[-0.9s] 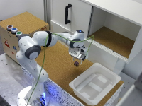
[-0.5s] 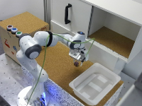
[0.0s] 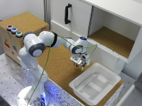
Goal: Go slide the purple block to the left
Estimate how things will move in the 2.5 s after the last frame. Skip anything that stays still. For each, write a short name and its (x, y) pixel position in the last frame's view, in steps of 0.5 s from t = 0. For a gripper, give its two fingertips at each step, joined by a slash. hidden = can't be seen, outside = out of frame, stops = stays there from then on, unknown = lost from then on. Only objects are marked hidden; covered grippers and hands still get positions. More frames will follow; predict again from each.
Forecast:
purple block: (76, 64) (76, 64) (76, 64) (76, 64) (74, 62) (72, 61)
gripper: (83, 66)/(77, 63) (83, 66)/(79, 63) (81, 64)/(81, 64) (79, 63)/(79, 63) (76, 61)/(76, 61) (75, 59)/(75, 59)

